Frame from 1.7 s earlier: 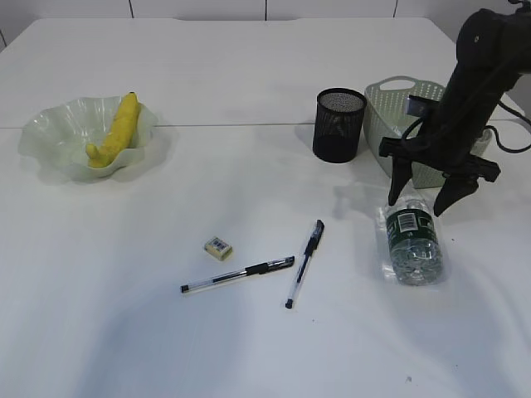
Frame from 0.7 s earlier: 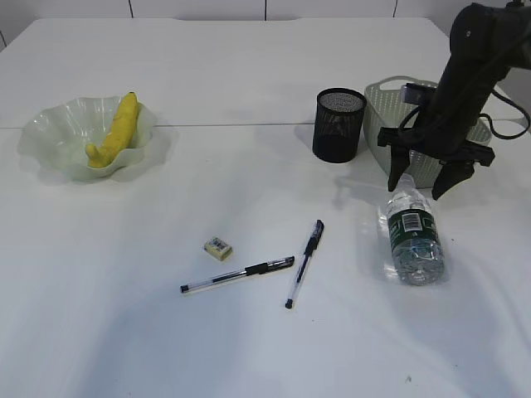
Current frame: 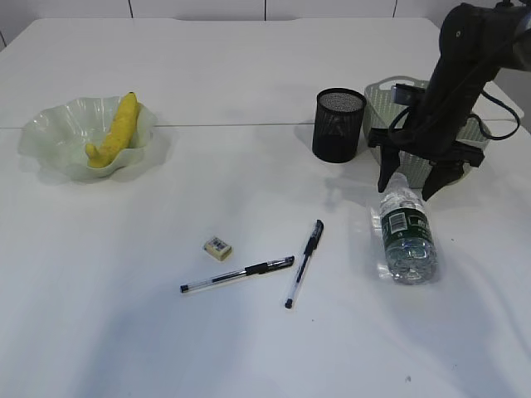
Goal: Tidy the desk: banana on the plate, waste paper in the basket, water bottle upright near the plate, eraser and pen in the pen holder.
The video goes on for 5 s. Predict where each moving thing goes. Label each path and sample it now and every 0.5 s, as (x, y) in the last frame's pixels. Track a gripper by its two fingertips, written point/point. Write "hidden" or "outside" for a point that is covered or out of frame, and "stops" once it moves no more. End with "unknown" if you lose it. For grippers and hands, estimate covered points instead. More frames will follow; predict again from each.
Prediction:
clear water bottle with green label: (407, 232) (402, 235) (397, 239) (393, 241) (393, 239) (392, 238) (352, 146) (314, 59) (289, 30) (272, 16) (265, 11)
robot's right gripper: (383, 189)/(421, 196) (382, 196)/(421, 203) (374, 196)/(412, 204) (375, 216)/(408, 223) (376, 217)/(402, 222) (372, 211)/(397, 216) (340, 129)/(362, 136) (302, 16)/(321, 30) outside outside outside

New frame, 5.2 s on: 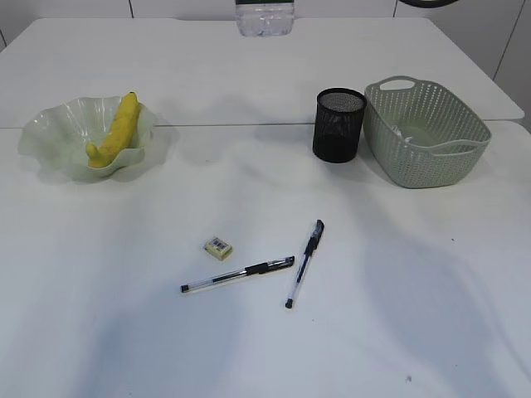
clear water bottle with green label: (265, 10) (266, 11) (267, 11) (268, 12) (267, 12) (261, 12) (254, 13) (250, 13) (248, 13) (244, 10) (239, 9)
robot's left gripper: outside outside outside outside outside outside outside (106, 9)/(110, 19) (103, 6)/(109, 16) outside/(146, 8) outside

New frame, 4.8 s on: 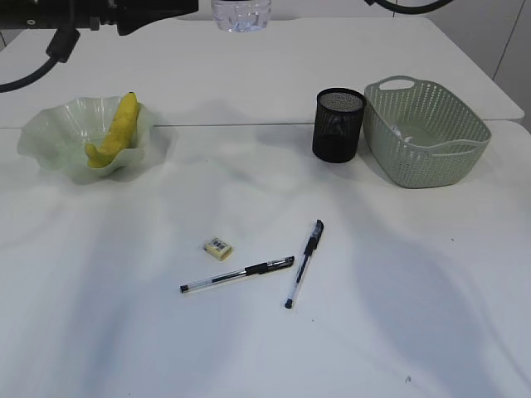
clear water bottle with green label: (241, 8) (236, 9) (218, 12) (213, 12) (212, 12) (204, 13) stops

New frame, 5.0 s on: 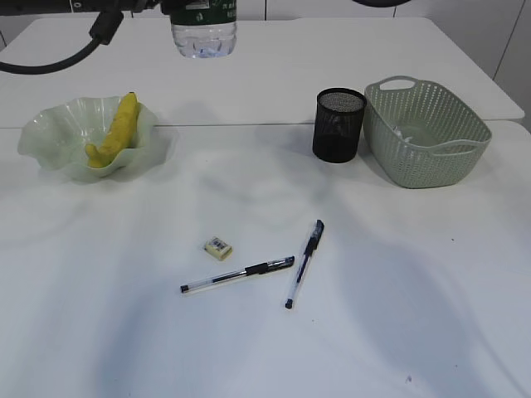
clear water bottle with green label: (203, 17) (203, 17) (196, 16) (187, 16) (169, 15) (159, 15) (133, 24) (97, 40) (97, 41) (97, 41) (75, 45)
robot's left gripper: outside outside outside outside outside outside outside (109, 24)/(116, 34) (109, 26)/(116, 36) (110, 24)/(116, 37) (82, 32)/(89, 42)

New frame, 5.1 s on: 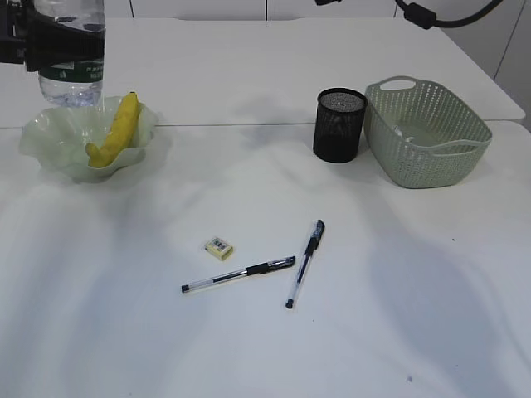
clear water bottle with green label: (71, 46) (60, 76) (49, 106) (38, 136) (43, 153) (44, 172) stops
robot's left gripper: (82, 36)/(89, 47) (95, 71)/(102, 82) (77, 101)/(84, 110) (48, 143)/(56, 153) (52, 159)/(62, 173) (50, 174)/(61, 187) (57, 185)/(68, 196) (58, 186)/(68, 196) (57, 182)/(68, 192) stops

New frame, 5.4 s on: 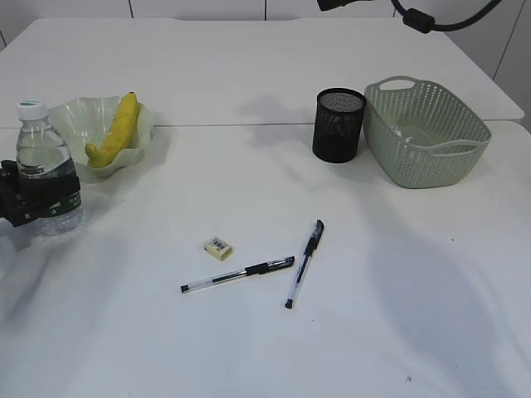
clear water bottle with green label: (48, 172) (49, 172) (49, 172) (58, 170) stops
robot's left gripper: (56, 181)/(68, 192) (56, 180)/(68, 192) (56, 180)/(68, 192) (64, 178)/(76, 190) (69, 177)/(82, 190) (69, 178)/(82, 191) (69, 178)/(82, 191) (67, 176)/(81, 190) (67, 177)/(81, 190) (67, 179)/(81, 193) (64, 176)/(78, 191)

